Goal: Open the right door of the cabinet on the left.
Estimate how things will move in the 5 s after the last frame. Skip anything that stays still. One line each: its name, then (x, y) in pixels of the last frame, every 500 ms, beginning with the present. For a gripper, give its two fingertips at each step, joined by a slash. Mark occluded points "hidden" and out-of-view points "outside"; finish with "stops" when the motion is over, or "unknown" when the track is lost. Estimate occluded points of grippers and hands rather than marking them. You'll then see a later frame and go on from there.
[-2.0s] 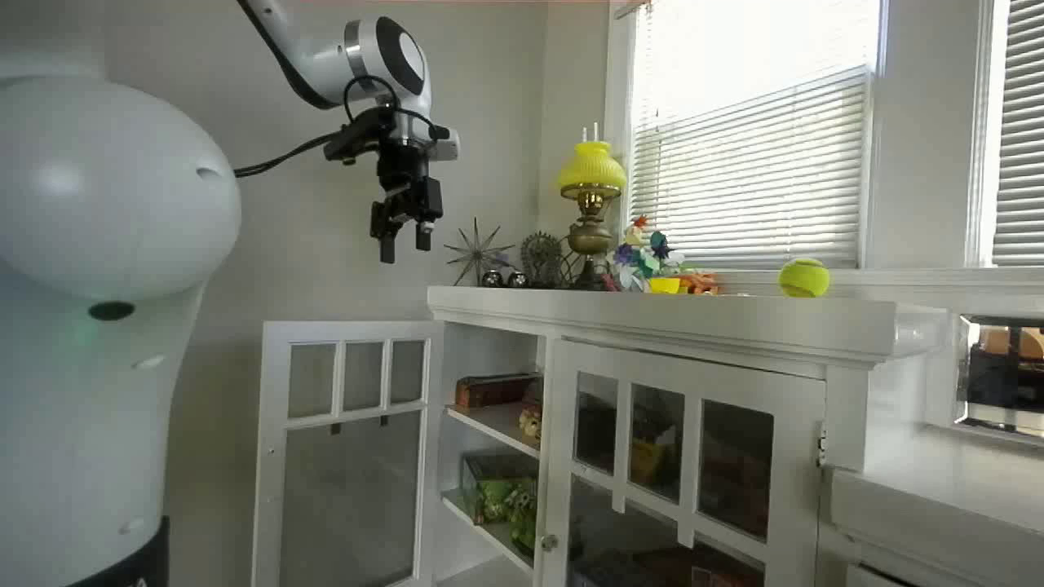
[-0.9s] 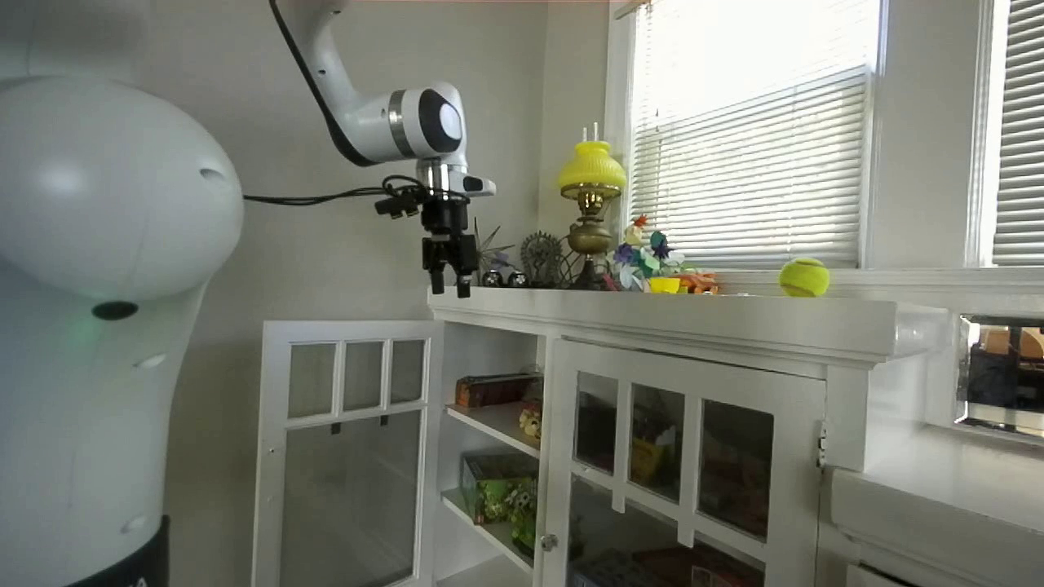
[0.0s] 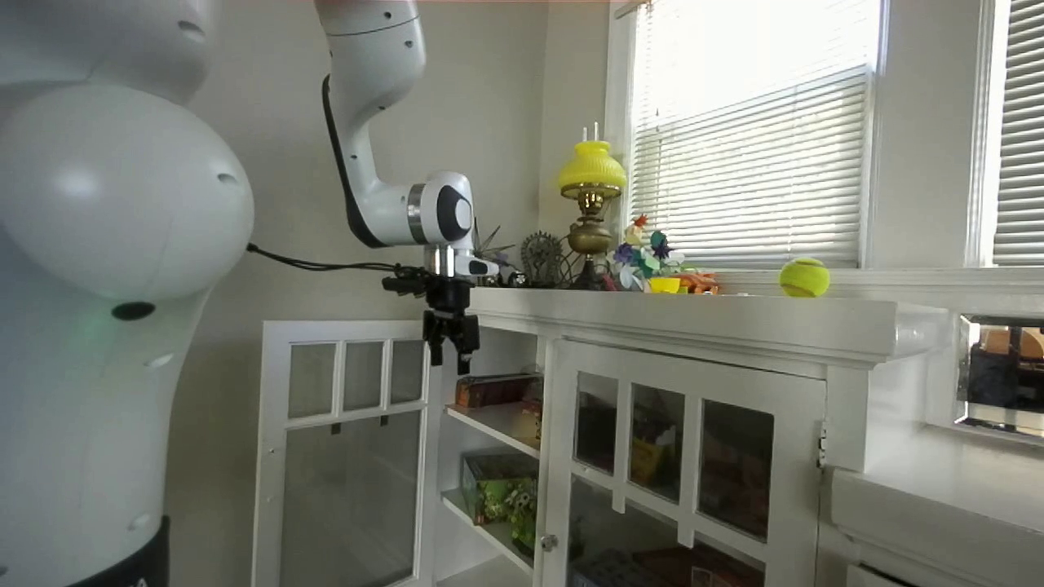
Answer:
gripper: (463, 371)/(439, 363) (464, 371)/(439, 363) (492, 403)/(461, 392) (524, 445)/(487, 434) (532, 453)/(496, 441) (537, 487)/(501, 474) (546, 513)/(511, 499) (552, 519)/(519, 504) (552, 534)/(520, 518) (552, 546)/(525, 532) (551, 549)/(535, 540)

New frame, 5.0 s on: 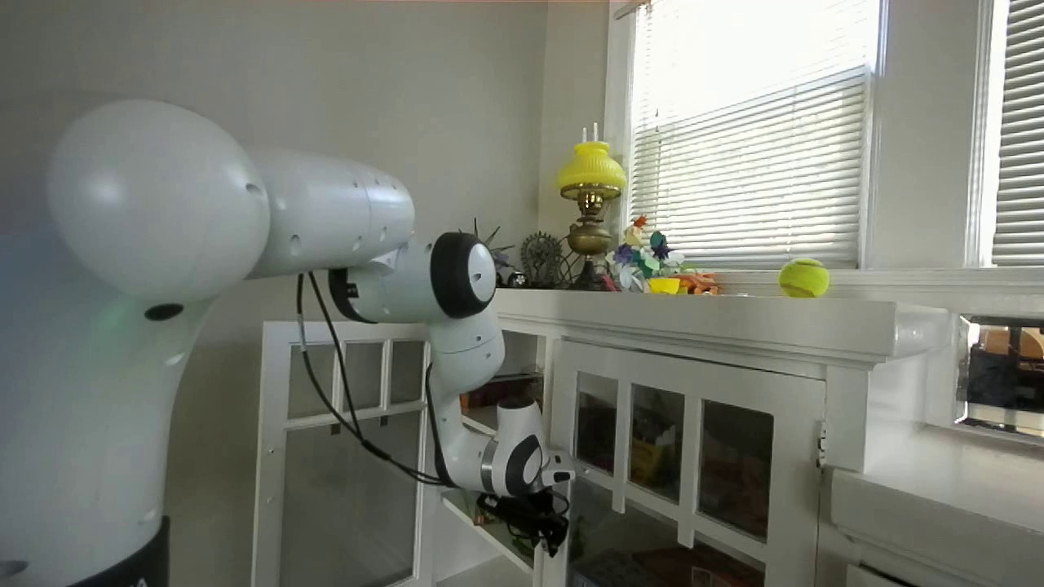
white glass-paned cabinet door: (680, 474) (680, 474) (680, 474) (680, 474) (676, 474) (667, 474) (656, 475) (647, 476) (640, 476) (635, 476) (628, 478)
gripper: (551, 549)/(535, 540) (553, 545)/(542, 539) (553, 545)/(542, 539) (552, 545)/(541, 539) (546, 547)/(535, 542) (532, 556)/(520, 551) (511, 573)/(498, 568) outside outside outside outside

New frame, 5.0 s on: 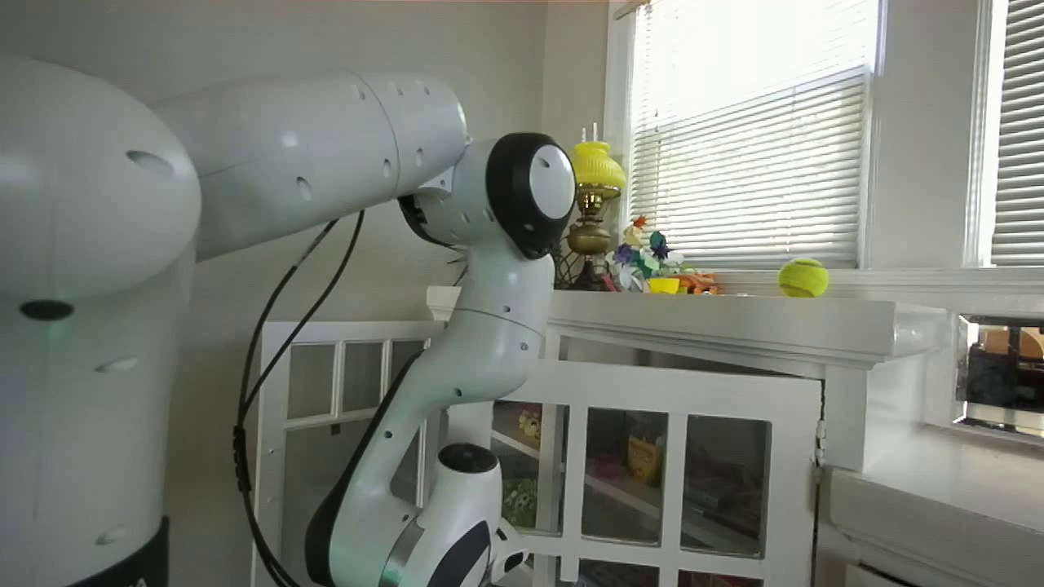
white glass-paned cabinet door: (628, 478) (630, 477) (633, 477) (635, 476) (639, 476) (642, 476) (645, 476) stops
gripper: outside outside outside outside (425, 552)/(371, 556) (438, 505)/(390, 512) (439, 473)/(395, 484) (444, 424)/(406, 441) (486, 386)/(451, 406) (520, 370)/(485, 391) (513, 371)/(479, 392)

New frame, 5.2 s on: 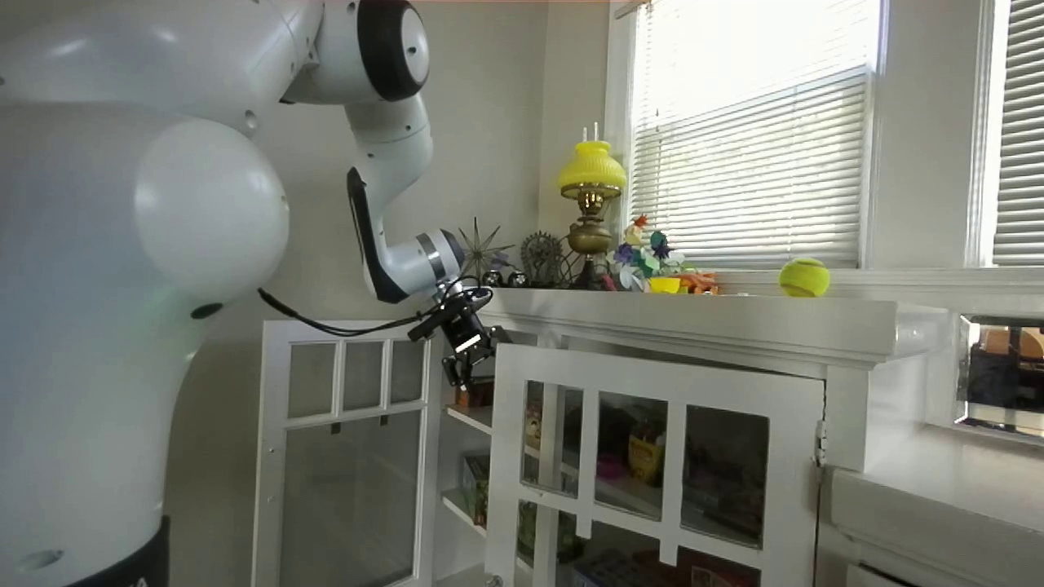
white glass-paned cabinet door: (651, 476) (646, 476) (638, 476) (630, 478) (630, 478) (629, 478) (628, 480) (626, 482) (625, 484) (634, 490) (660, 496)
gripper: (512, 376)/(478, 396) (504, 392)/(470, 410) (482, 414)/(448, 431) (429, 450)/(401, 465) (429, 458)/(398, 473) (467, 439)/(434, 460) (505, 459)/(469, 486) (505, 484)/(465, 516) (506, 499)/(462, 543) (522, 514)/(472, 576) (567, 526)/outside

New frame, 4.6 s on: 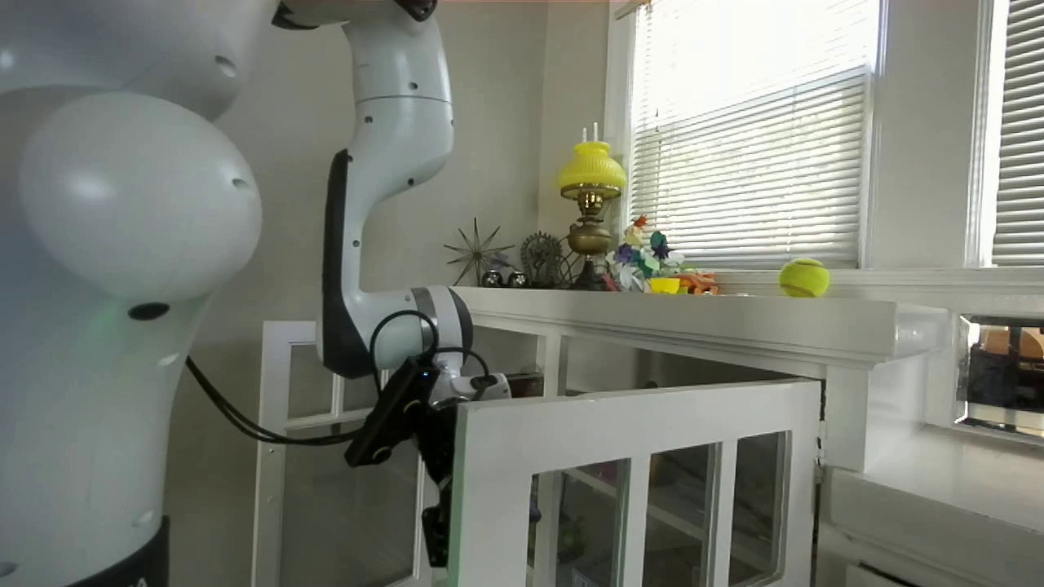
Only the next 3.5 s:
white glass-paned cabinet door: (636, 491) (665, 498) (695, 504) (717, 511) stops
gripper: (529, 516)/(478, 583) (578, 528)/outside (627, 545)/outside (665, 576)/outside (637, 501)/outside (579, 450)/(550, 497) (528, 391)/(498, 412) (510, 375)/(478, 388)

